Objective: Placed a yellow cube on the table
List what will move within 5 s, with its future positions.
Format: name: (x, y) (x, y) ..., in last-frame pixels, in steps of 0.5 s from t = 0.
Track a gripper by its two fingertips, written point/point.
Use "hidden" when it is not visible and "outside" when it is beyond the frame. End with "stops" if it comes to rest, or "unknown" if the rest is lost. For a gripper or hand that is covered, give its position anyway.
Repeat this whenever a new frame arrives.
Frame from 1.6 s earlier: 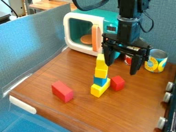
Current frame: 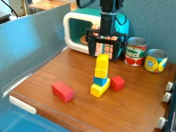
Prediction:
yellow cube: (102, 62) (102, 62) (100, 61) (103, 60) (109, 51) (119, 77) (116, 91) (115, 100) (120, 107) (122, 109) (122, 109)
black robot gripper: (92, 56)/(114, 60) (91, 62)/(112, 65) (92, 65)/(107, 67) (95, 63)/(111, 66) (101, 55)/(119, 60) (111, 79)/(126, 86) (108, 90)/(121, 99) (108, 99)/(120, 109) (109, 104)/(124, 115) (108, 94)/(127, 105) (104, 75)/(125, 84)

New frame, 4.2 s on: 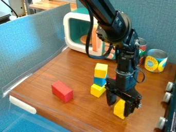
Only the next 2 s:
black robot gripper: (110, 105)/(126, 116) (107, 87)/(127, 97) (102, 67)/(124, 75) (101, 67)/(123, 75) (101, 68)/(122, 75)

